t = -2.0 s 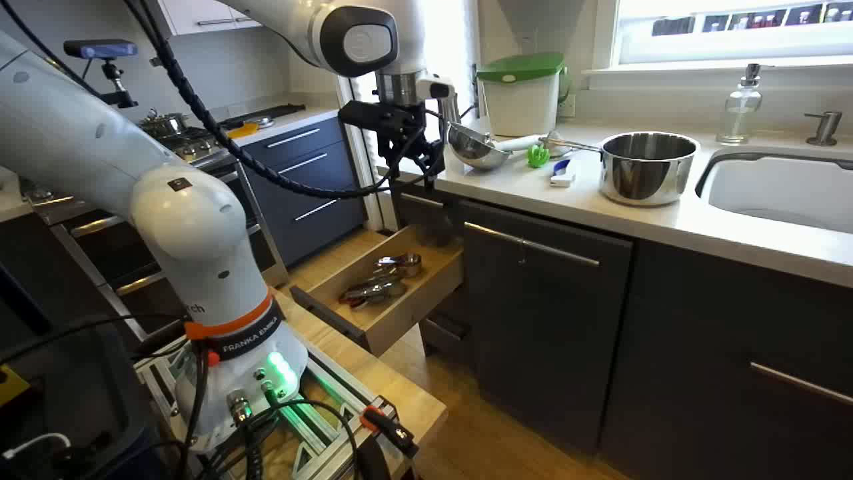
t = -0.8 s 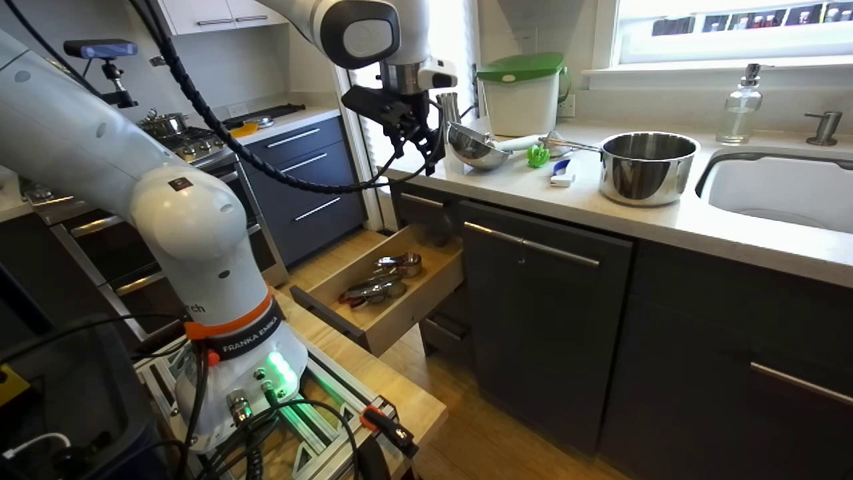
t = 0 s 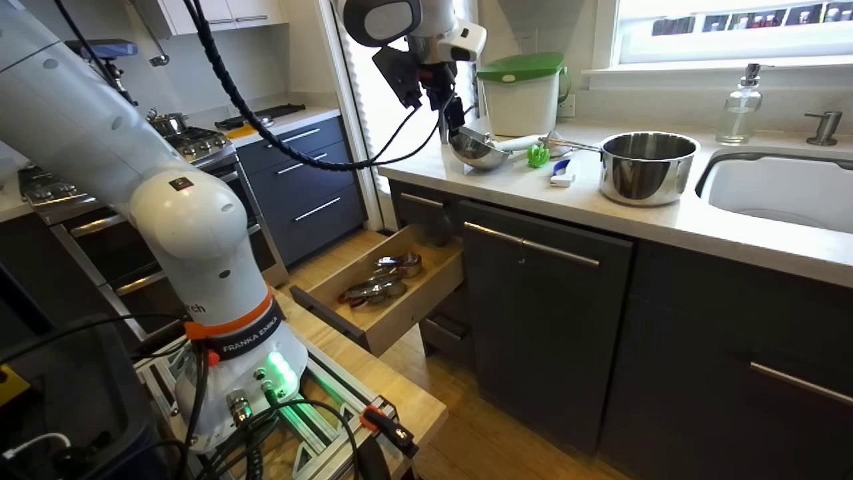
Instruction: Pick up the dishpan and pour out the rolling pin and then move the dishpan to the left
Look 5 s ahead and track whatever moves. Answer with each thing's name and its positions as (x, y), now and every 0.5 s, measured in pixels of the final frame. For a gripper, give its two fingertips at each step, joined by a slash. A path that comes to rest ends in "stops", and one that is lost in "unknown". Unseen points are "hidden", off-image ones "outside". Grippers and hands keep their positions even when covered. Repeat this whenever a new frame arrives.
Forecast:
steel dishpan bowl: (478, 148) (478, 148) (478, 148) (478, 148) (478, 148) (478, 148) (478, 148) (478, 148) (472, 136) (466, 124) (460, 115)
gripper: (454, 135)/(436, 112) (455, 115)/(446, 88) (467, 129)/(466, 106) (461, 127)/(463, 103) (457, 125)/(460, 102) (458, 136)/(467, 114) (462, 143)/(474, 121) (459, 146)/(466, 135) (460, 149)/(461, 147) (459, 146)/(460, 144) (451, 114)/(453, 112)

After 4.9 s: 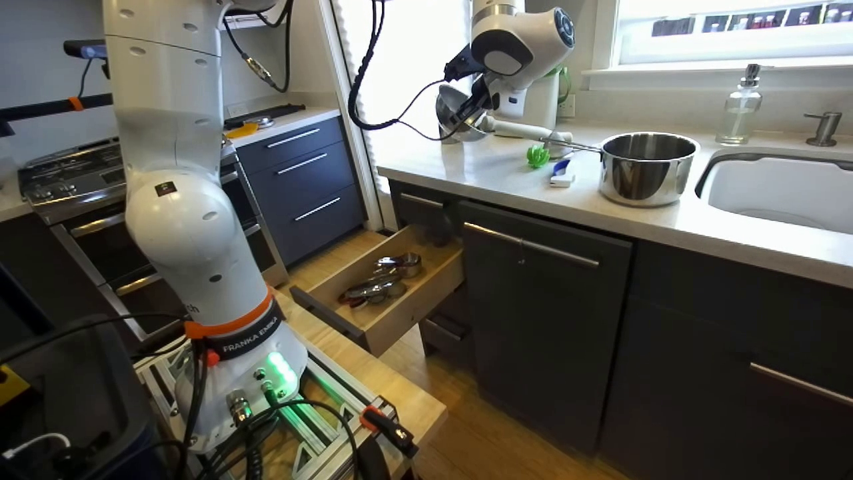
steel dishpan bowl: (461, 115) (457, 116) (452, 122) (447, 125) (443, 131) (466, 125) (435, 125) (418, 128) (413, 136) (408, 142) (401, 147)
white rolling pin: (521, 131) (519, 134) (514, 149) stops
gripper: (452, 122)/(454, 121) (449, 114)/(451, 113) (441, 131)/(443, 129) (440, 133)/(442, 131) (432, 131)/(433, 129) (463, 125)/(464, 123) (434, 127)/(434, 125) (419, 129)/(419, 127) (414, 139)/(414, 137) (411, 141)/(411, 139) (409, 149)/(408, 147)

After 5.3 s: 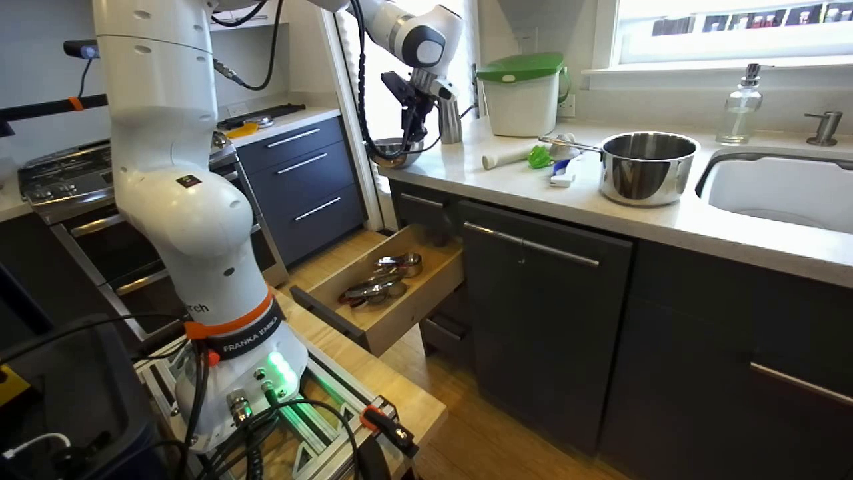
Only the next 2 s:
gripper: (406, 151)/(405, 149) (412, 141)/(410, 140) (414, 146)/(413, 144) (418, 150)/(414, 145) (418, 144)/(405, 131)

